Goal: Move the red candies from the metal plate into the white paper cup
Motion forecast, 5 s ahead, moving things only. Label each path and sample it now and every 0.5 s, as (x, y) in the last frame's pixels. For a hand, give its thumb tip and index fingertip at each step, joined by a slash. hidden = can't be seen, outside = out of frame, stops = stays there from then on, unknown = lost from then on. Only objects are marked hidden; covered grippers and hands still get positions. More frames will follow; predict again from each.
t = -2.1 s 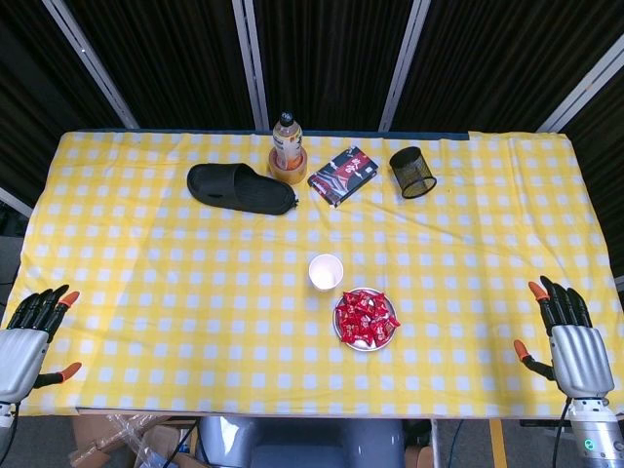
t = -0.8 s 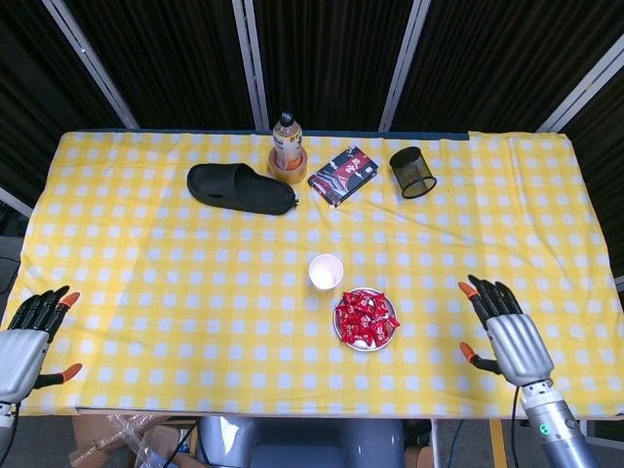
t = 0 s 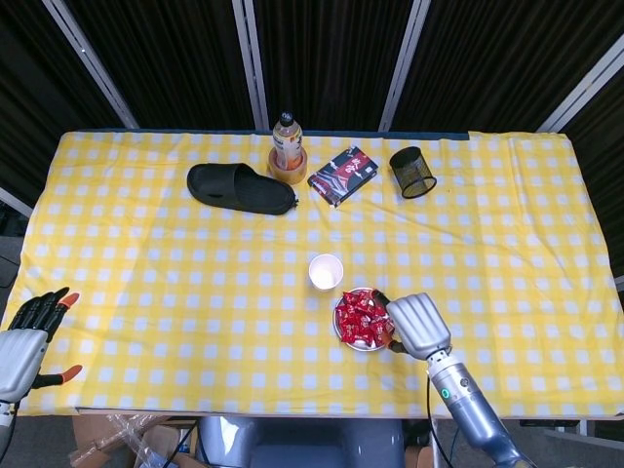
red wrapped candy: (365, 327) (365, 327) (365, 327) (365, 327) (365, 326) (365, 325) (367, 327) (358, 315) (340, 280) (329, 271) (325, 276)
right robot hand: (380, 334)/(374, 297) (367, 349)/(358, 319) (366, 345)/(360, 315) (362, 341)/(359, 317) (361, 337)/(361, 322) (364, 333)/(363, 318) (365, 333)/(366, 322) (356, 320)/(358, 310) (339, 285)/(341, 277) (332, 277)/(331, 265) (340, 291)/(335, 264)

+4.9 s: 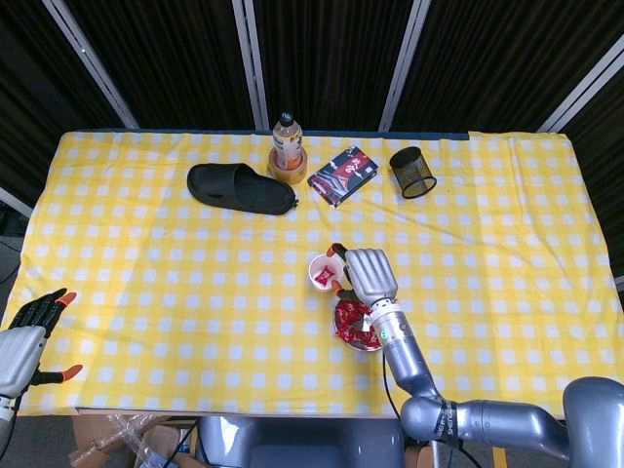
red wrapped candy: (371, 338) (371, 338) (371, 338) (371, 338) (371, 337) (369, 335) (370, 305) (345, 273) (333, 273) (328, 281) (328, 281)
right robot hand: (333, 282)/(329, 255) (369, 330)/(359, 298) (374, 346)/(368, 318) (378, 348)/(371, 321) (375, 348)/(373, 327) (370, 341)/(369, 331) (370, 310)/(371, 299) (346, 278)/(347, 267) (334, 280)/(331, 268) (346, 286)/(342, 265) (374, 327)/(372, 301)

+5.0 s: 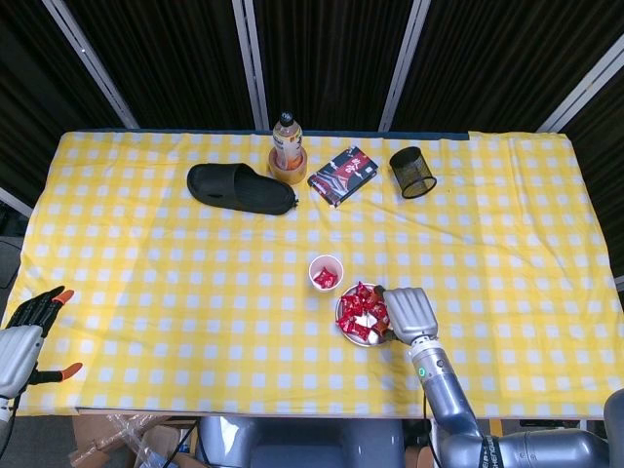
red wrapped candy: (383, 331) (383, 331) (383, 331) (381, 334) (380, 335) (379, 335) (380, 336) (378, 331) (369, 301) (340, 275) (331, 277)
red wrapped candy: (388, 324) (388, 324) (386, 324) (379, 325) (377, 325) stops
right robot hand: (374, 327)/(372, 301) (395, 340)/(389, 311) (399, 340)/(394, 315) (392, 343)/(389, 320) (387, 343)/(383, 323) (383, 345)/(379, 326) (381, 343)/(379, 330) (379, 336)/(377, 326) (368, 306)/(366, 294) (340, 281)/(338, 270) (335, 286)/(333, 273)

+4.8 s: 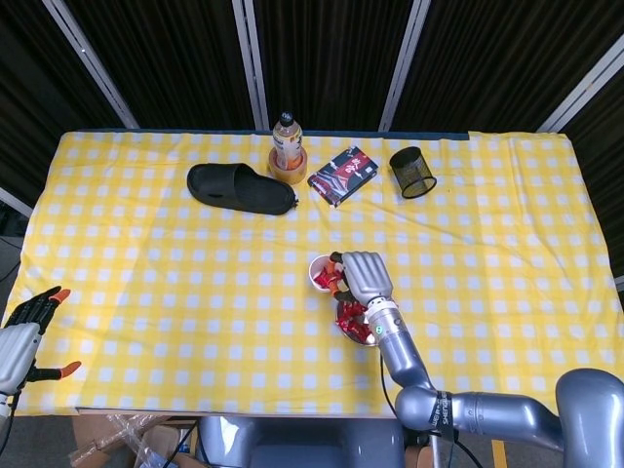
red wrapped candy: (375, 329) (375, 329) (375, 329) (375, 329) (375, 329) (374, 331) (373, 333) (370, 319) (354, 291) (335, 279) (330, 276)
right robot hand: (331, 283)/(330, 272) (341, 292)/(338, 273) (359, 318)/(354, 293) (372, 341)/(367, 315) (372, 343)/(369, 320) (370, 340)/(369, 323) (368, 338)/(368, 327) (365, 325)/(365, 314) (349, 297)/(349, 285) (332, 285)/(330, 272) (330, 286)/(327, 270)

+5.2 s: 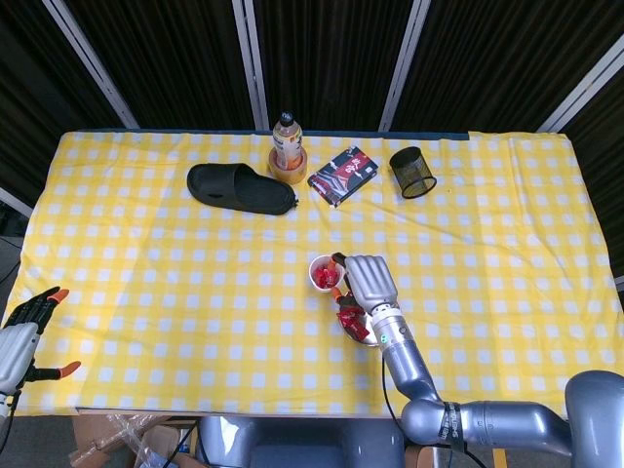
red wrapped candy: (393, 313) (393, 313) (393, 313) (393, 314) (392, 316) (390, 317) (385, 313) (368, 292) (342, 274) (331, 275) (328, 278)
right robot hand: (332, 288)/(330, 270) (367, 324)/(363, 298) (383, 335)/(386, 303) (392, 326)/(392, 303) (389, 326)/(389, 305) (387, 325)/(389, 309) (384, 317)/(385, 307) (368, 296)/(366, 286) (341, 280)/(341, 269) (331, 280)/(330, 269) (337, 290)/(334, 274)

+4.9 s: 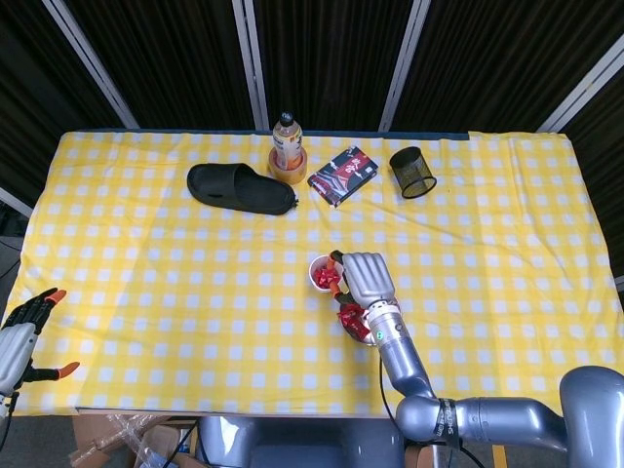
red wrapped candy: (378, 319) (378, 319) (378, 319) (378, 319) (378, 320) (379, 321) (378, 319) (377, 309) (360, 291) (342, 278) (333, 278)
right robot hand: (331, 283)/(329, 269) (359, 319)/(355, 295) (364, 333)/(361, 308) (370, 332)/(367, 309) (371, 330)/(371, 316) (373, 326)/(374, 317) (373, 322)/(374, 315) (370, 311)/(371, 305) (353, 291)/(353, 285) (335, 279)/(335, 273) (328, 280)/(328, 272)

